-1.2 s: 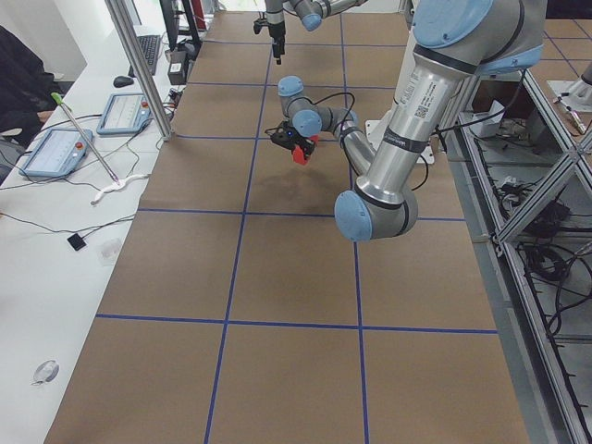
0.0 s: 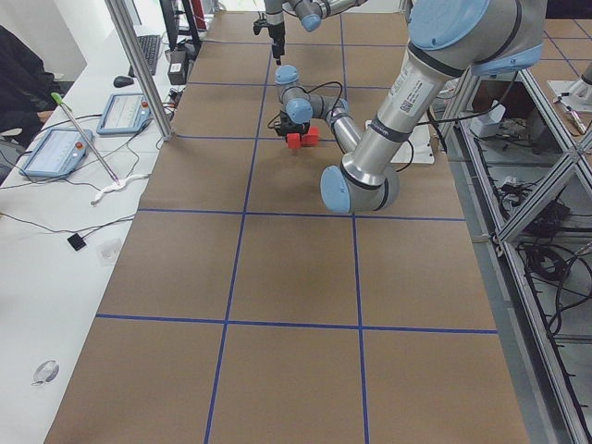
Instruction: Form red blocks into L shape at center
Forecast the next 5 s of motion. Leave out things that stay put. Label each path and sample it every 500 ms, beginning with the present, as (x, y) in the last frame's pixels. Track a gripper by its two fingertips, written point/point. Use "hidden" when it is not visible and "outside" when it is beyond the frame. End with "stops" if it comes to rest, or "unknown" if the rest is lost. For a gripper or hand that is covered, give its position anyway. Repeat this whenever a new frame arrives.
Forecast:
robot's left gripper: (299, 140)/(287, 141) (299, 140)/(287, 141) (303, 141)/(291, 142) (305, 141)/(293, 142) (307, 141)/(295, 142) (307, 141)/(295, 142) (309, 141)/(291, 143) (310, 138)/(290, 139) (318, 138)/(297, 135) (319, 168)/(299, 157) (302, 207)/(287, 188)
robot's right gripper: (280, 66)/(283, 57) (280, 66)/(283, 57) (280, 66)/(283, 57) (280, 66)/(283, 57) (280, 66)/(283, 57) (280, 66)/(283, 57) (280, 66)/(283, 57) (280, 66)/(283, 57) (279, 65)/(283, 56) (275, 50)/(279, 42) (277, 24)/(280, 17)

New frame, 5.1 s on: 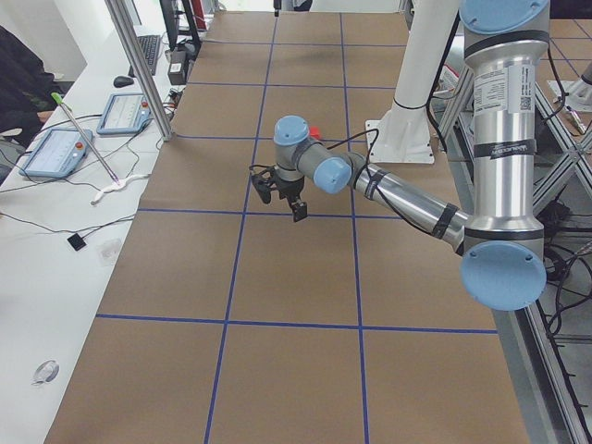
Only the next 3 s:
robot's left gripper: (298, 217)/(284, 196) (277, 268)/(273, 241) (264, 291)/(268, 261) (257, 298)/(266, 267) (262, 298)/(269, 267) (265, 296)/(270, 265) (267, 298)/(272, 266)
robot's right gripper: (278, 20)/(280, 13) (288, 14)/(289, 7) stops

